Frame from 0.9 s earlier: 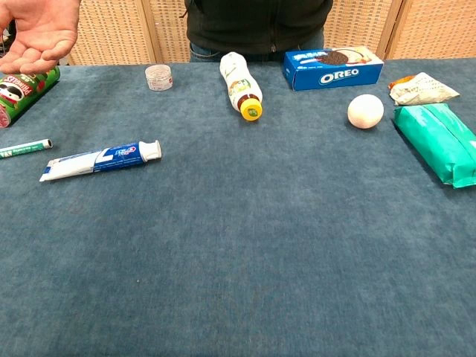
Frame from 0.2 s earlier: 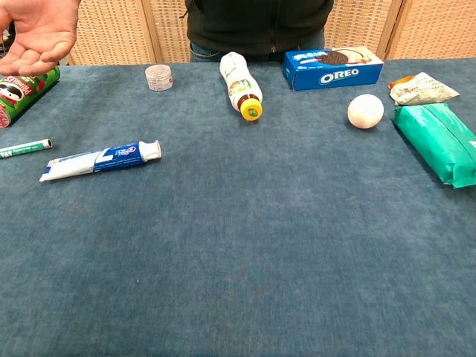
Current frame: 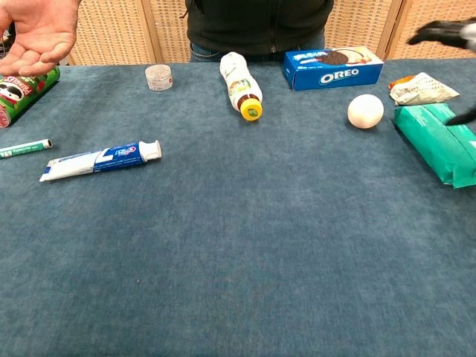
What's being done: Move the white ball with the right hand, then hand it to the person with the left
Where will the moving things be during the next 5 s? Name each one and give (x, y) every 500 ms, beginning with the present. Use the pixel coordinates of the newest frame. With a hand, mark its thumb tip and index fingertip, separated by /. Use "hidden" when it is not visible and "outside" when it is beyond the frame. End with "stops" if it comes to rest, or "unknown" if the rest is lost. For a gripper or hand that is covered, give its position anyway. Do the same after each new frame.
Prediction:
white ball: (365, 112) (365, 112) (365, 112) (359, 105) (327, 109) (227, 151) (148, 190) (145, 207) stops
right robot hand: (445, 124)/(407, 42) (382, 129)/(355, 71) (367, 128)/(350, 94) (358, 120)/(345, 93) (331, 128)/(310, 95) (238, 175)/(203, 138) (161, 213)/(122, 180) (162, 233)/(103, 175) (186, 211)/(114, 134) (321, 115)/(258, 21) outside

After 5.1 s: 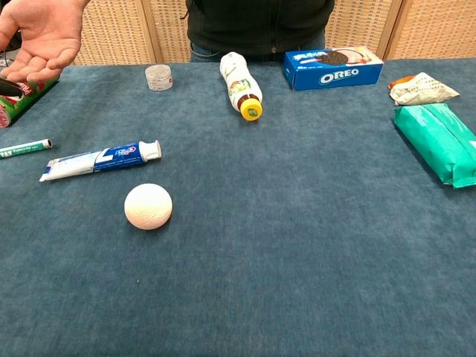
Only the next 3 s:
white ball: (148, 206) (148, 206) (148, 206) (140, 212) (106, 120) (19, 31) (20, 38)
left robot hand: (0, 182)/(22, 93) (84, 222)/(155, 130) (120, 238)/(169, 177) (129, 238)/(159, 196) (95, 150)/(126, 100) outside outside

